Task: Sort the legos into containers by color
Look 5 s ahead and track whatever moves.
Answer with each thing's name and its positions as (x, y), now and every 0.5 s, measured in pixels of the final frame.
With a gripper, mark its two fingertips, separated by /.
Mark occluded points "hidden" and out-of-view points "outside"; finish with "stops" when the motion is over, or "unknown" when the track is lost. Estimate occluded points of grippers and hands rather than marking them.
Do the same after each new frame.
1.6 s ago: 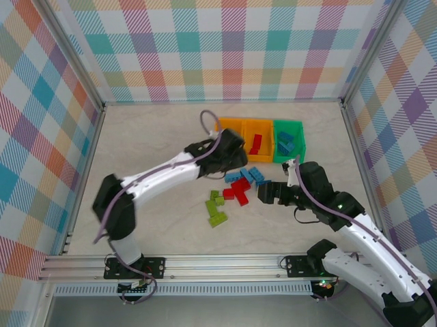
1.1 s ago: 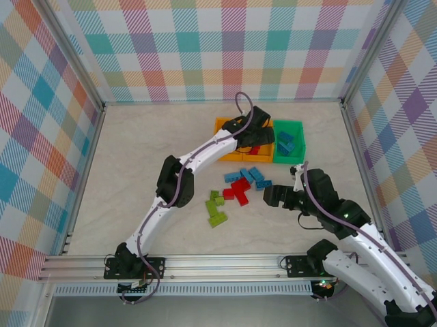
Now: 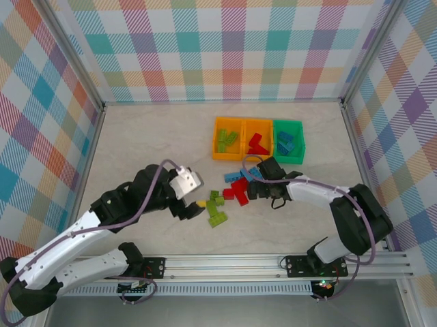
robot's left gripper: (192, 178)/(204, 201) (198, 200)/(199, 230) (196, 198)/(197, 228) (193, 193)/(197, 222) (190, 186)/(199, 213) (183, 176)/(207, 182) (206, 216)/(222, 224) (209, 217)/(222, 226) (212, 222)/(217, 227) (218, 181)/(225, 184) (225, 131)/(234, 132)
robot's right gripper: (253, 191)/(276, 189) (257, 187)/(270, 185) (274, 163)/(289, 163) (280, 133)/(298, 136) (273, 128)/(293, 133) (246, 197)/(266, 195) (252, 205)/(273, 203) (252, 204)/(273, 203) (251, 205)/(272, 203) (253, 193)/(272, 190) (254, 192)/(273, 190)

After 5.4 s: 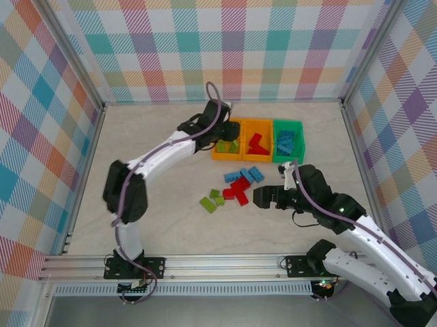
long red brick: (241, 197) (241, 197) (241, 198) (241, 202) (257, 166) (258, 146) (259, 140) (258, 138) stops
small red brick: (236, 185) (236, 185) (235, 185) (235, 185) (235, 185) (235, 185) (235, 185) (235, 185) (233, 185) (226, 186) (219, 187)
small red brick: (244, 184) (244, 184) (244, 184) hidden (245, 183) (245, 183) (245, 183) (245, 183) (244, 183) (240, 185) (235, 187)
robot's left gripper: (225, 127)/(236, 128) (196, 152)/(206, 165) (195, 185)/(199, 212) (197, 187)/(200, 214) (196, 182)/(201, 211) stops
robot's right gripper: (254, 194)/(274, 192) (243, 202)/(263, 198) (237, 205)/(251, 201) (242, 209)/(248, 207) (257, 172)/(264, 171) (253, 139)/(265, 139) (264, 171)/(277, 171) (259, 186)/(272, 186) (252, 172)/(264, 170) (250, 179)/(264, 176) (253, 181)/(264, 179)

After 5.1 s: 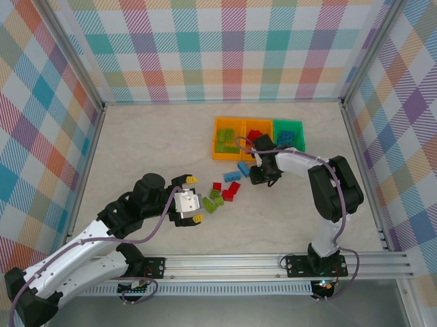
robot's left gripper: (197, 183)/(202, 212) (197, 183)/(202, 213) (192, 177)/(203, 204) (183, 163)/(202, 183) (194, 169)/(216, 170) (206, 178)/(220, 179) (211, 186)/(221, 187) (221, 171)/(228, 172) (261, 125)/(267, 126) (254, 127)/(267, 130) (218, 157)/(235, 159)
robot's right gripper: (255, 180)/(264, 178) (258, 181)/(264, 179) (282, 135)/(289, 136) (278, 132)/(293, 135) (245, 191)/(262, 189) (244, 203)/(263, 201) (246, 202)/(266, 201) (251, 192)/(272, 191) (259, 179)/(281, 180) (261, 182)/(284, 184) (254, 187)/(276, 187)

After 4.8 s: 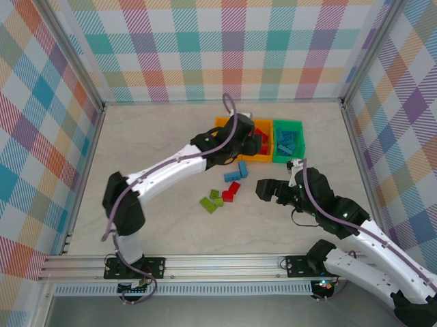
small green brick: (214, 194) (214, 194) (214, 194) (214, 195) hidden hidden (225, 138) stops
robot's left gripper: (239, 138)/(255, 140) (196, 181)/(215, 183) (201, 188)/(219, 190) (205, 192)/(217, 194) (209, 180)/(214, 181) (226, 126)/(231, 126) (226, 121)/(238, 121) (198, 134)/(213, 141) (176, 176)/(190, 201) (188, 190)/(195, 219) (189, 192)/(195, 221)
robot's right gripper: (258, 184)/(280, 185) (250, 188)/(272, 187) (250, 188)/(271, 187) (250, 188)/(271, 188) (243, 195)/(264, 193) (246, 194)/(266, 191) (249, 196)/(270, 195) (234, 199)/(255, 195) (225, 197)/(246, 197) (223, 193)/(239, 196) (225, 194)/(234, 196)

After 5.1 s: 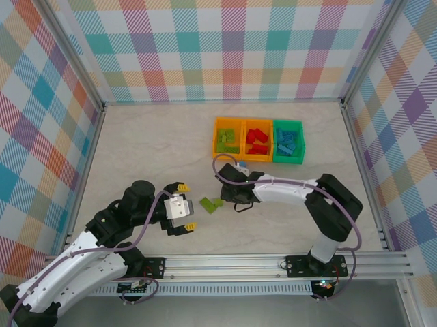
long blue brick: hidden (232, 176) (232, 176) (232, 176) hidden hidden hidden hidden (285, 139) hidden hidden
robot's left gripper: (190, 192)/(196, 221) (189, 184)/(199, 212) (186, 176)/(200, 201) (185, 176)/(200, 201) (186, 176)/(200, 201) (185, 176)/(199, 201) (185, 176)/(199, 201) (189, 180)/(199, 207) (186, 178)/(198, 205) (185, 177)/(198, 202) (171, 162)/(194, 177)
robot's right gripper: (227, 193)/(235, 195) (253, 151)/(262, 153) (255, 127)/(269, 132) (244, 149)/(259, 150) (222, 175)/(239, 171) (223, 177)/(239, 172) (220, 180)/(235, 175) (224, 179)/(237, 175) (271, 134)/(286, 136) (278, 125)/(298, 128) (256, 149)/(276, 148)

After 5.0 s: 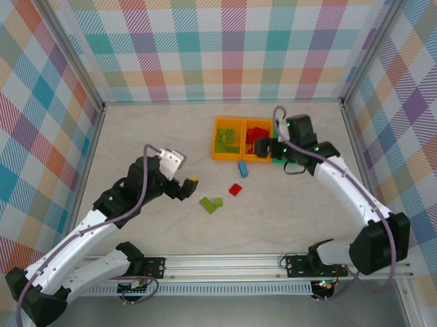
small green brick: (218, 202) (218, 202) (218, 202) hidden hidden hidden (232, 143) stops
robot's left gripper: (171, 162)/(194, 177) (184, 180)/(206, 186) (212, 197)/(223, 213) (217, 198)/(221, 206) (220, 189)/(223, 193) (228, 130)/(233, 133) (222, 130)/(233, 133) (192, 183)/(207, 180) (192, 212)/(209, 201) (200, 210)/(213, 203) (201, 210)/(207, 207)
robot's right gripper: (257, 147)/(277, 147) (235, 201)/(253, 195) (241, 208)/(259, 200) (242, 207)/(260, 201) (243, 205)/(261, 200) stops

